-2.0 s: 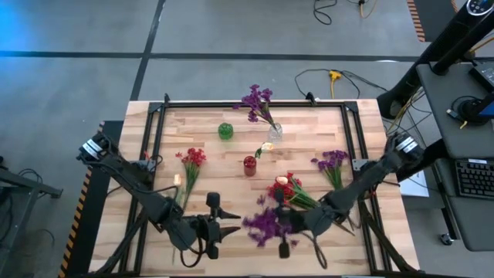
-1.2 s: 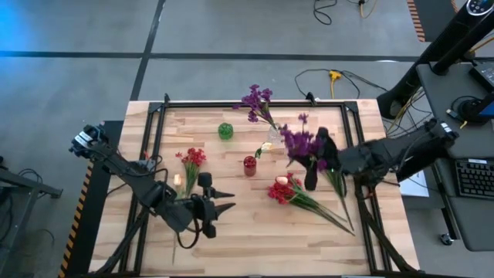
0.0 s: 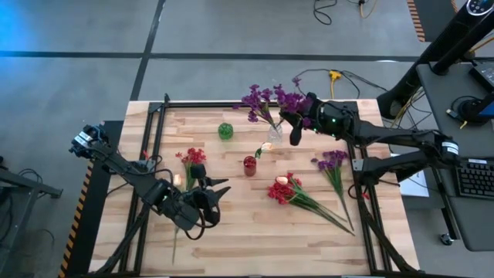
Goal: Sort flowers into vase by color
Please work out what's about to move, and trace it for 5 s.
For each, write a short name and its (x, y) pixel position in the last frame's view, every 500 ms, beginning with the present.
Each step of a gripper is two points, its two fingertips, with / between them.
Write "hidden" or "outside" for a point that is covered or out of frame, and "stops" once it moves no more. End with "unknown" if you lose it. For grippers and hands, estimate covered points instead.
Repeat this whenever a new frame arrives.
purple flower bunch: (289, 106) (288, 105) (289, 104) (289, 105) (286, 109) (284, 115) stops
robot's left gripper: (228, 180)/(230, 186) (228, 180)/(230, 186) (228, 180)/(230, 186) (228, 180)/(230, 186) (228, 180)/(230, 186) (228, 180)/(230, 186) (224, 179)/(227, 185) (216, 186)/(218, 191) (214, 191)/(216, 196) stops
robot's right gripper: (279, 112)/(280, 111) (279, 110)/(279, 109) (279, 110)/(279, 109) (279, 111)/(280, 110) (278, 113)/(281, 108) (278, 115)/(284, 106) (281, 117)/(289, 104) (283, 116)/(292, 102) (287, 116)/(296, 102) (298, 119)/(308, 108) (306, 123)/(318, 114)

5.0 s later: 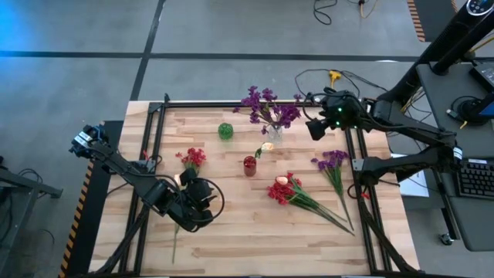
pinkish-red flower bunch: (303, 204) (303, 204) (303, 204) (303, 204) (303, 204) (304, 201) (304, 199) (302, 199) (299, 190) (299, 190) (301, 204)
red flower bunch: (306, 201) (306, 201) (306, 201) (306, 201) (306, 201) (308, 198) (309, 196) (307, 196) (306, 189) (304, 187) (303, 188)
cream tulip: (309, 199) (309, 199) (309, 199) (309, 199) (309, 199) (311, 196) (311, 194) (309, 194) (308, 187) stops
robot's left gripper: (214, 190)/(216, 195) (214, 190)/(216, 195) (214, 190)/(216, 195) (215, 189)/(217, 194) (215, 189)/(217, 194) (215, 189)/(217, 194) (216, 184)/(218, 190) (217, 185)/(219, 190) (217, 185)/(219, 190) (219, 186)/(221, 191) (236, 205)/(237, 211)
robot's right gripper: (306, 123)/(318, 114) (315, 136)/(328, 127) (314, 173)/(324, 161) (312, 211)/(315, 196) (313, 224)/(315, 211) (316, 218)/(320, 207) (317, 210)/(321, 200) (317, 206)/(317, 206) (314, 203)/(314, 203) (310, 202)/(310, 202) (305, 222)/(305, 222)

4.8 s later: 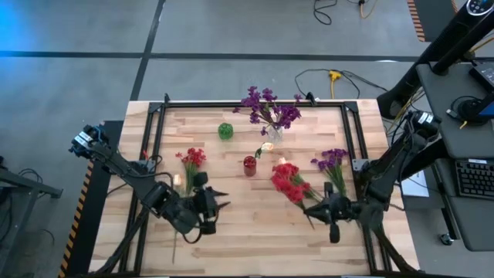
pinkish-red flower bunch: (299, 195) (305, 219) (262, 228) (237, 228) (227, 224) (233, 218) (231, 209) (217, 177) (209, 147) (209, 124) (210, 101)
robot's left gripper: (229, 196)/(230, 202) (240, 206)/(240, 215) (241, 208)/(239, 221) (244, 214)/(242, 227) (244, 218)/(243, 222) (244, 219)/(243, 220) (243, 211)/(243, 212) (228, 177)/(228, 178) (214, 151)/(215, 151) (219, 133)/(219, 134) (219, 113)/(219, 114)
robot's right gripper: (304, 212)/(304, 212) (292, 225)/(292, 225) (261, 229)/(261, 228) (242, 222)/(241, 221) (240, 219)/(240, 219) (240, 218)/(240, 215) (249, 219)/(249, 207) (266, 213)/(265, 200) (280, 193)/(279, 181) (277, 177)/(278, 165) (277, 176)/(278, 164)

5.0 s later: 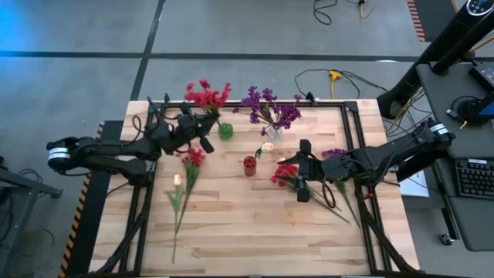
pinkish-red flower bunch: (210, 101) (213, 100) (217, 98) (219, 97) (220, 98) stops
robot's left gripper: (219, 113)/(219, 114) (222, 106)/(222, 107) (223, 105)/(223, 106) stops

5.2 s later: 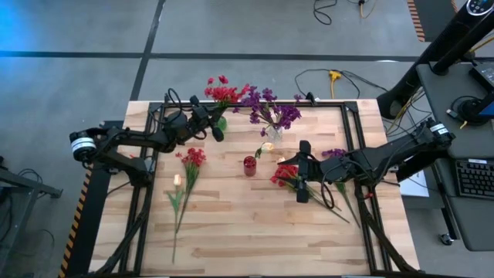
pinkish-red flower bunch: (224, 98) (224, 98) (224, 98) (221, 95) (219, 93) (218, 92) (218, 91) (218, 91) (217, 94) (215, 99) (212, 106)
robot's left gripper: (226, 106)/(226, 107) (226, 106)/(226, 107) (225, 106)/(225, 106) (223, 104)/(223, 105) (220, 102)/(221, 102) (219, 100)/(220, 101) (219, 100)/(220, 101) (219, 100)/(220, 101) (219, 101)/(221, 102) (217, 100)/(223, 106) (216, 103)/(222, 111)

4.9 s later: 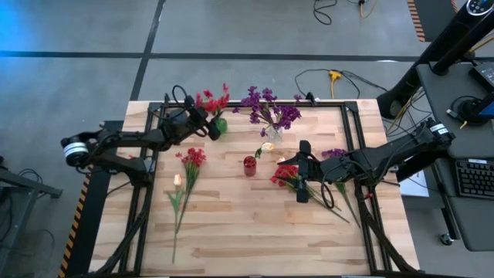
pinkish-red flower bunch: (213, 105) (210, 110) (205, 116) stops
robot's left gripper: (216, 103)/(223, 111) (212, 105)/(219, 114) (205, 110)/(213, 121) (198, 115)/(205, 126) (203, 128)/(208, 140) (213, 141)/(217, 156) (215, 142)/(217, 160) (222, 149)/(223, 167) (226, 154)/(227, 172) (229, 172)/(228, 188) (215, 178)/(217, 192)
robot's right gripper: (277, 176)/(278, 164) (277, 176)/(278, 164) (277, 176)/(278, 164) (277, 176)/(278, 164) (291, 175)/(294, 166) (309, 182)/(315, 175) (326, 184)/(334, 180) (324, 193)/(331, 187) (318, 196)/(324, 189) (311, 200)/(317, 192) (318, 191)/(323, 184)

